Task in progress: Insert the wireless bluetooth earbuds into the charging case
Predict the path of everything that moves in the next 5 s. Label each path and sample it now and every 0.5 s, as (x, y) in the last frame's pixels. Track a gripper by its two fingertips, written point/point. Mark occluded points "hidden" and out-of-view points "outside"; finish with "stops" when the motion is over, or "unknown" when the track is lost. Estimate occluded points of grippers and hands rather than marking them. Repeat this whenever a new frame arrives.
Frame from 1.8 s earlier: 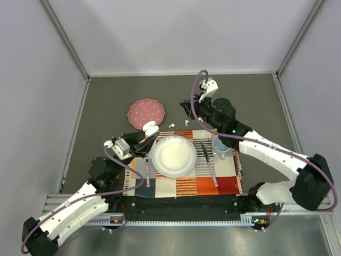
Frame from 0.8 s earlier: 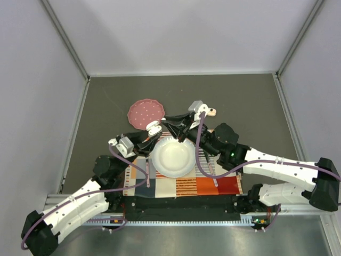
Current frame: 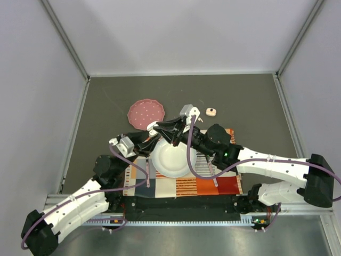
white charging case: (153, 129) (153, 129) (153, 129) (152, 129) (152, 129) (152, 129) (152, 129) (152, 129) (152, 129) (150, 129) (145, 129)
white earbud: (156, 126) (155, 127) (154, 127) (154, 127) (154, 128) (154, 128) (154, 129) (154, 129) (155, 130) (153, 130) (149, 130)
robot's right gripper: (154, 126)/(156, 124) (155, 125)/(156, 123) (155, 124)/(156, 122) (155, 124)/(157, 121) (154, 125)/(156, 123) (155, 125)/(157, 123) (155, 126)/(157, 124) (156, 127)/(157, 125) (155, 130)/(157, 126) (155, 135)/(168, 117) (175, 109)/(191, 102)

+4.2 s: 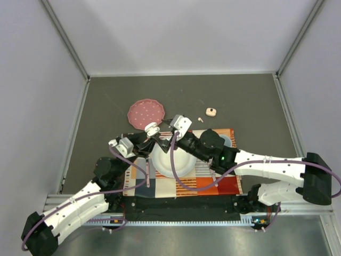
white charging case: (152, 129) (148, 129) (143, 130) (140, 130) (139, 129) (137, 129) stops
white earbud: (155, 130) (151, 130) (147, 131) (144, 130) (143, 130) (142, 130) (141, 129) stops
robot's left gripper: (155, 129)/(159, 133) (153, 128)/(157, 132) (148, 128)/(153, 132) (144, 128)/(149, 132) (144, 128)/(148, 132) (142, 127)/(146, 131) (141, 127)/(146, 131) (141, 127)/(146, 130) stops
robot's right gripper: (152, 135)/(161, 121) (163, 124)/(178, 108) (179, 108)/(195, 106) (175, 116)/(191, 122) (173, 109)/(187, 121) (172, 114)/(181, 124) (172, 115)/(179, 123) (172, 118)/(178, 124) (172, 119)/(178, 126) (172, 122)/(176, 127) (173, 123)/(175, 126)

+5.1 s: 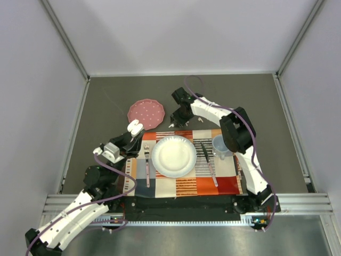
white earbud: (172, 126) (173, 124) (175, 123) stops
robot's right gripper: (173, 123)/(176, 126) (174, 124)/(175, 125) (177, 121)/(178, 123) stops

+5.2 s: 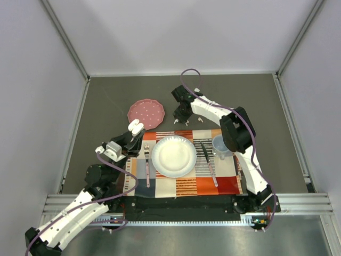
white charging case: (136, 127) (136, 126) (136, 126) (136, 126) (138, 127) (145, 129) stops
white earbud: (140, 127) (141, 126) (141, 126) (141, 126) (143, 127) (149, 129) (152, 130) hidden hidden hidden hidden
white earbud: (176, 121) (176, 121) (178, 120) (177, 113) (177, 103) (171, 107) (159, 121) (149, 131) (145, 133) stops
robot's left gripper: (139, 126)/(144, 129) (139, 125)/(145, 128) (139, 125)/(144, 128) (139, 125)/(144, 128) (142, 126)/(147, 129) (149, 128)/(154, 132) stops
robot's right gripper: (177, 119)/(179, 122) (177, 120)/(178, 121) (182, 120)/(183, 120) (181, 116)/(182, 117) (180, 98)/(181, 98) (175, 102)/(176, 101) (160, 120)/(161, 119) (151, 128)/(152, 127) (147, 129)/(147, 128) stops

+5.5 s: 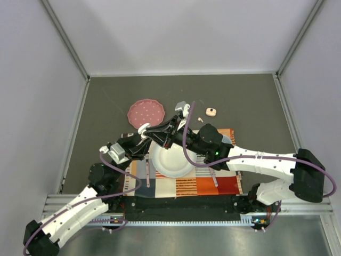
white charging case: (145, 130) (145, 130) (144, 130) (145, 129) (146, 129) (148, 129) (156, 125) (166, 120) (171, 129) (173, 137) (175, 137)
white earbud: hidden hidden hidden hidden hidden (152, 130) (160, 126) (170, 122) (175, 132) (176, 140) (178, 140)
white earbud: (143, 135) (143, 135) (143, 134) (144, 134) (145, 134) (146, 133) (154, 129) (163, 124) (168, 132) (169, 140) (172, 140)
robot's left gripper: (150, 129)/(154, 133) (150, 129)/(154, 133) (149, 129)/(153, 133) (149, 129)/(154, 133) (149, 129)/(154, 132) (151, 129)/(155, 133) (160, 126)/(163, 131) (170, 120)/(173, 125) (175, 132)/(177, 137) (176, 138)/(177, 144) (179, 139)/(180, 144)
robot's right gripper: (145, 131)/(146, 130) (145, 131)/(146, 129) (144, 131)/(146, 128) (145, 133)/(147, 130) (144, 135)/(149, 127) (160, 94)/(179, 89) (190, 103)/(203, 109) (205, 113)/(214, 118) (195, 115)/(207, 119) (177, 115)/(190, 117) (173, 124)/(188, 122)

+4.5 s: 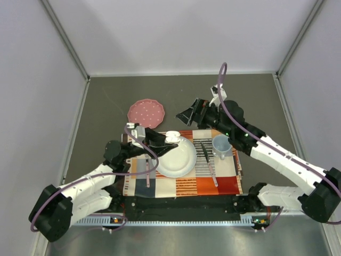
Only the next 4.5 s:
white charging case: (173, 137) (175, 137) (177, 137) (178, 129) (178, 112) (183, 101) (181, 103) (181, 105) stops
robot's left gripper: (176, 138)/(177, 144) (179, 139)/(180, 144) (180, 136)/(182, 141) (180, 133)/(181, 138) (180, 114)/(182, 117) (185, 103)/(187, 103) (183, 106)/(185, 104) (181, 107)/(184, 105) (182, 110)/(184, 107) (181, 110)/(185, 107)
robot's right gripper: (177, 115)/(190, 117) (173, 123)/(188, 122) (174, 127)/(189, 123) (184, 122)/(201, 119) (205, 114)/(223, 117) (215, 111)/(233, 117) (218, 110)/(235, 116) (220, 109)/(238, 115) stops

